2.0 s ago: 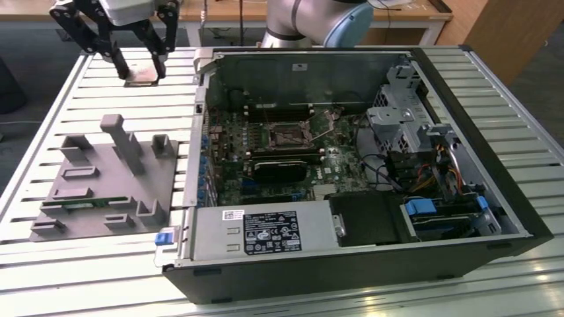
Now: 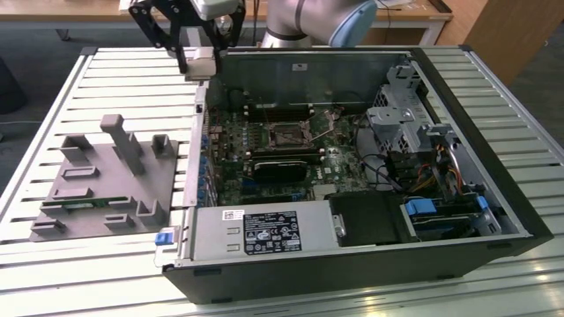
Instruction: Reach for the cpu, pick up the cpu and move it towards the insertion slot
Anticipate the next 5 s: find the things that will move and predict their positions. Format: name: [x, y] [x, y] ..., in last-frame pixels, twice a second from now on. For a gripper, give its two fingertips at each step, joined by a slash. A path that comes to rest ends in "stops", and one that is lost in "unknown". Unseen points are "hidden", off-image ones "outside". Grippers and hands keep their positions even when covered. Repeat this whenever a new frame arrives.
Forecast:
silver square CPU: [201, 69] [212, 67] [222, 66] [233, 65] [243, 63] [253, 62] [264, 61] [272, 60] [280, 60] [288, 60] [295, 59]
gripper: [222, 70]/[192, 71] [232, 69]/[203, 69] [242, 67]/[213, 68] [252, 66]/[223, 67] [262, 65]/[233, 66] [271, 64]/[243, 64] [281, 62]/[253, 63] [289, 62]/[262, 62] [297, 61]/[269, 62] [304, 61]/[277, 62] [311, 60]/[284, 61]

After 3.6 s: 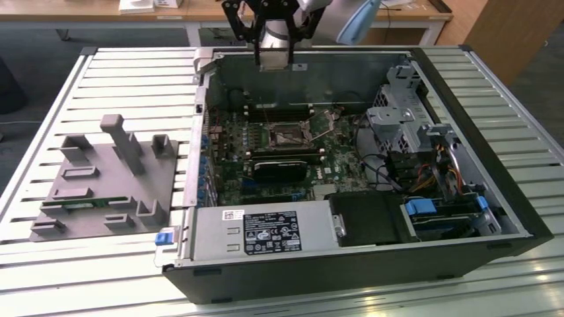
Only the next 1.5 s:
silver square CPU: [274, 60] [282, 60] [290, 60] [297, 59]
gripper: [291, 61]/[263, 62] [298, 61]/[271, 62] [305, 61]/[278, 62] [312, 60]/[285, 61]

